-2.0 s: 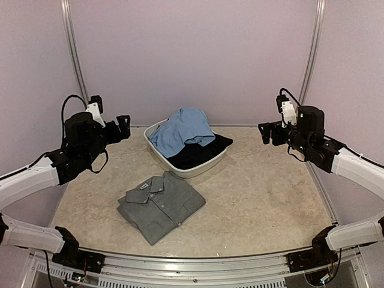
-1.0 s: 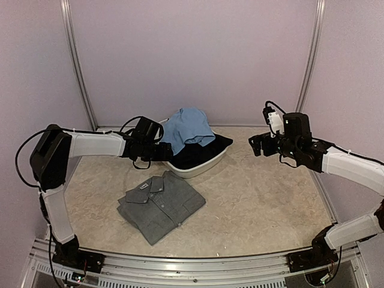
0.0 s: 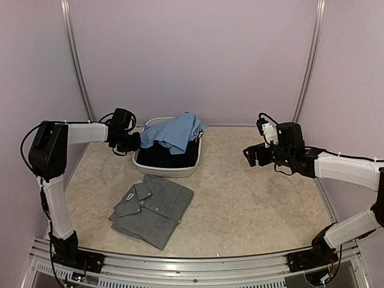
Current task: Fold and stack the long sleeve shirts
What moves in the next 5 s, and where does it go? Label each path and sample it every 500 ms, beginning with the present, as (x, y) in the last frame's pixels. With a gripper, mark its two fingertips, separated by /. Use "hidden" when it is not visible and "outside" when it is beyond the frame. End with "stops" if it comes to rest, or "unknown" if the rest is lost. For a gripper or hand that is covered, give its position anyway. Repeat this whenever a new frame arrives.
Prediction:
white laundry basket: (168, 149) (131, 147) (115, 148) stops
folded grey shirt: (152, 211) (152, 211) (152, 211) (152, 211) (152, 211) (152, 211) (153, 211) (171, 204) (230, 176) (258, 161) (273, 157)
light blue shirt: (173, 132) (136, 130) (120, 132) stops
black garment: (169, 149) (132, 146) (117, 146) stops
robot's left gripper: (136, 147)/(137, 147) (97, 147)/(98, 147) (82, 149)/(88, 150) (81, 126)/(99, 128) (96, 128)/(115, 130) (98, 129)/(118, 131) (100, 129)/(120, 132) (101, 131)/(122, 134) (104, 133)/(124, 137) (106, 135)/(126, 139) (107, 135)/(127, 140)
robot's right gripper: (243, 152)/(264, 145) (239, 153)/(258, 146) (220, 171)/(238, 160) (201, 191)/(216, 176) (164, 204)/(176, 189) (169, 196)/(183, 183) (175, 195)/(181, 191) (200, 191)/(201, 191) (269, 170)/(269, 170) (291, 155)/(292, 156) (305, 159)/(305, 159)

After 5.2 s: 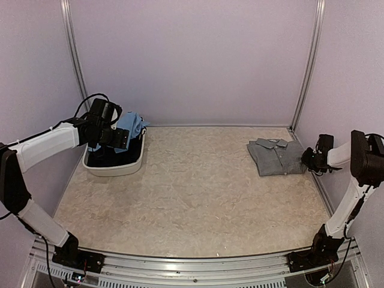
folded grey shirt: (278, 157) (278, 157) (278, 157) (278, 149) stops
light blue shirt: (119, 132) (119, 132) (119, 132) (119, 132) (119, 123) (119, 115) (155, 119) (183, 134) (190, 146) (199, 154) (201, 157)
robot's left gripper: (107, 135)/(127, 140) (109, 136)/(129, 140) (109, 135)/(129, 140) (107, 135)/(127, 139) (107, 137)/(124, 136) (119, 122)/(119, 122) (152, 50)/(153, 50) (209, 96)/(209, 96) (222, 114)/(223, 114) (231, 122)/(232, 122) (233, 125)/(234, 125)
robot's right gripper: (303, 158)/(306, 161) (284, 145)/(297, 152) (268, 175)/(282, 177) (267, 164)/(281, 165) (251, 154)/(266, 154) (249, 156)/(264, 155) (253, 146)/(268, 145) (267, 130)/(285, 129) (244, 164)/(253, 156) (230, 155)/(241, 149) (229, 152)/(234, 148)

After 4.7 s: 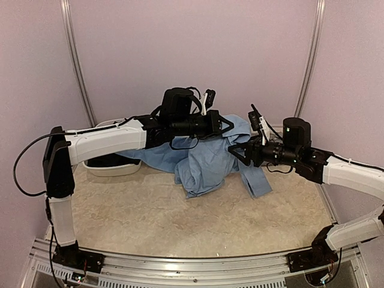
light blue shirt: (202, 157) (200, 157) (210, 157) (227, 168) (233, 181) (230, 179) (228, 178) (222, 173) (228, 168) (224, 180) (222, 187)
robot's left gripper: (232, 126)/(233, 126) (233, 125)/(234, 125) (229, 124)/(235, 121) (195, 126)/(214, 126) (177, 156)/(196, 164) (210, 195)/(221, 210) (218, 193)/(223, 200) (211, 191)/(212, 191) (202, 145)/(202, 146) (211, 191)/(211, 192) (208, 216)/(208, 216)
robot's right gripper: (228, 149)/(236, 144) (232, 152)/(234, 151) (244, 146)/(244, 146) (288, 144)/(288, 145) (260, 159)/(276, 157) (260, 196)/(276, 196) (266, 194)/(267, 194) (266, 165)/(266, 165) (260, 147)/(260, 147) (252, 171)/(253, 171) (252, 182)/(252, 182)

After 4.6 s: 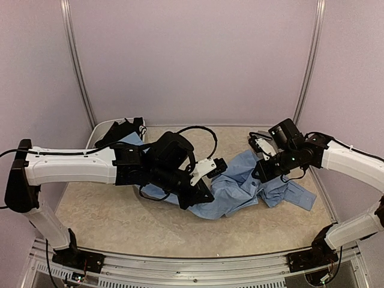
light blue shirt: (223, 184) (221, 189) (220, 193) (220, 194) (218, 196) (207, 197) (184, 193) (195, 199) (201, 201) (203, 205) (201, 201)
robot's left gripper: (212, 199)/(213, 199) (207, 217)/(207, 218) (204, 216)/(208, 225) (199, 182)/(210, 200) (191, 161)/(207, 175) (168, 149)/(186, 152) (129, 125)/(145, 119) (169, 129)/(182, 129) (207, 160)/(216, 169) (219, 182)/(223, 186) (214, 189)/(214, 189)
robot's right gripper: (253, 175)/(253, 175) (250, 183)/(252, 182) (245, 180)/(256, 175) (256, 178)/(269, 179) (247, 186)/(258, 187) (241, 177)/(241, 177) (177, 164)/(177, 164) (236, 172)/(236, 172) (241, 180)/(242, 180) stops

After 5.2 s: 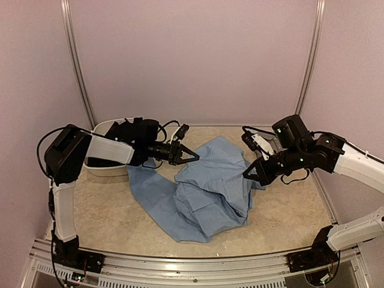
light blue shirt: (197, 191) (203, 184) (209, 182) (208, 188) (206, 189) (206, 189) (210, 174) (220, 125) (219, 112) (227, 148) (230, 160)
robot's left gripper: (198, 158)/(198, 158) (189, 90)/(189, 90) (174, 126)/(197, 139) (162, 130)/(183, 139) (166, 140)/(183, 144) (177, 167)/(186, 165) (182, 161)/(182, 160) (164, 17)/(164, 17) (151, 23)/(151, 23) (189, 58)/(189, 58) (217, 72)/(217, 72)
robot's right gripper: (245, 175)/(245, 175) (252, 123)/(252, 123) (255, 144)/(255, 144) (254, 168)/(275, 158) (239, 165)/(250, 161) (242, 170)/(242, 170) (249, 163)/(249, 163) (271, 46)/(271, 46) (252, 56)/(252, 56) (256, 113)/(256, 113) (258, 143)/(268, 137)

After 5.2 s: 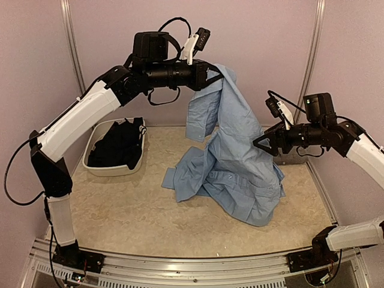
light blue shirt: (230, 158) (230, 158) (231, 158) (235, 161) (238, 173) (239, 177) (239, 177) (236, 173) (227, 163) (218, 152) (196, 160)
robot's left gripper: (224, 74)/(224, 74) (228, 76)/(228, 77) (229, 78)/(229, 78) (217, 83)/(229, 87) (175, 155)/(193, 163) (189, 166)/(200, 185) (191, 180)/(195, 191) (192, 181)/(192, 182) (159, 91)/(159, 92) (154, 112)/(154, 112) (129, 79)/(129, 79)
robot's right gripper: (254, 143)/(265, 134) (251, 135)/(261, 124) (246, 135)/(253, 125) (255, 123)/(255, 123) (273, 145)/(273, 145) (270, 146)/(270, 146) (269, 146)/(269, 146) (269, 146)/(270, 146) (277, 106)/(277, 106) (282, 110)/(282, 110) (262, 95)/(262, 94)

